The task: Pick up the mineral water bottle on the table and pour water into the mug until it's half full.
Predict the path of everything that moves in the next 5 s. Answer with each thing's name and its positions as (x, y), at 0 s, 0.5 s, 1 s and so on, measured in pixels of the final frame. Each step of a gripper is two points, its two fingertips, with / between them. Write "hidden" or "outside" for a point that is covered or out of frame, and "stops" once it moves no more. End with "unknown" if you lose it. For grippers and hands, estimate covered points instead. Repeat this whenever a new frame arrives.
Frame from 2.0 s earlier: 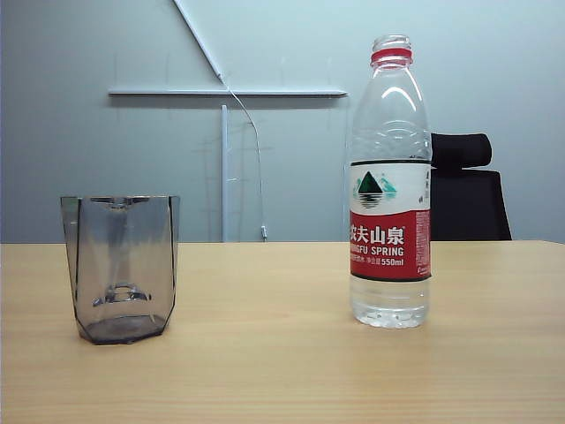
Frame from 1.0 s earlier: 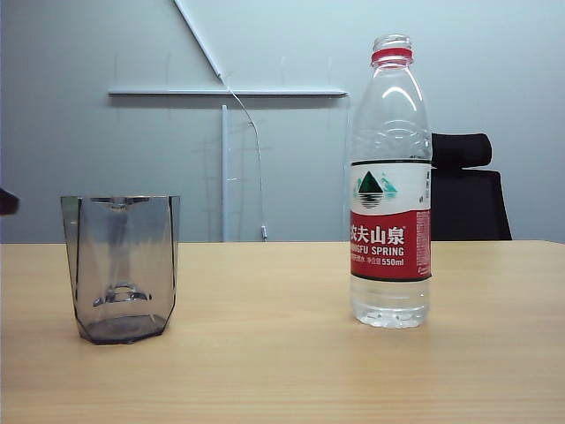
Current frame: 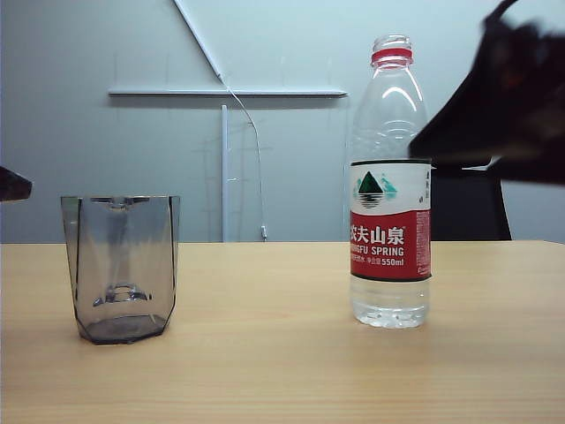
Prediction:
clear water bottle with red label: (390, 187) (389, 187) (385, 186) (349, 169) (279, 137) (261, 146) (261, 170) (264, 172) (265, 166) (269, 166) (270, 167)
robot's left gripper: (37, 187)/(37, 187) (37, 187)/(37, 187) (37, 187)/(37, 187) (36, 179)/(36, 179) (8, 169)/(8, 169) (3, 169)/(3, 169) stops
robot's right gripper: (417, 147)/(495, 169) (387, 195)/(463, 207) (341, 218)/(407, 230) (348, 217)/(392, 225) (262, 172)/(300, 158) (267, 195)/(284, 157) (279, 215)/(284, 169) (285, 213)/(285, 166) (289, 201)/(286, 154) (294, 200)/(288, 153) (295, 200)/(288, 153)

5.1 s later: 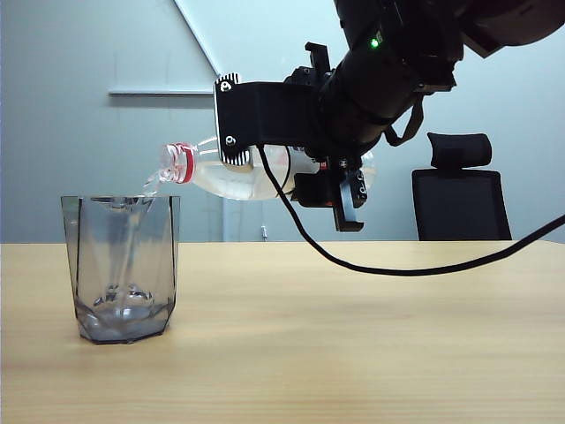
clear water bottle with red label: (270, 167) (273, 168) (275, 168) (275, 168) (275, 167) (271, 164) (265, 155) (282, 138) (327, 144) (395, 187) (406, 187)
robot's left gripper: (3, 169)/(3, 169) (3, 169)/(3, 169) (3, 169)/(3, 169) (3, 169)/(3, 169) (3, 169)/(3, 169) (3, 169)/(3, 169) (3, 169)/(3, 169) (3, 169)/(3, 169) outside outside outside
robot's right gripper: (295, 200)/(288, 153) (298, 200)/(290, 153) (300, 199)/(292, 152) (301, 198)/(293, 151) (301, 198)/(293, 151) (298, 197)/(292, 151) (280, 195)/(285, 149) (275, 164)/(309, 136) (306, 205)/(353, 201) (359, 218)/(409, 221) (358, 229)/(430, 234)

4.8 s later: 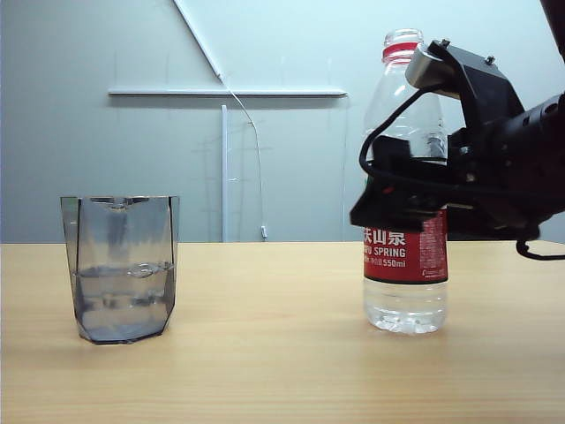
robot's right gripper: (355, 221)/(425, 226) (375, 219)/(451, 230) (394, 169)/(470, 194) (425, 118)/(488, 154) (509, 98)/(510, 100) (529, 61)/(530, 61) (530, 64)/(531, 64) outside outside outside outside

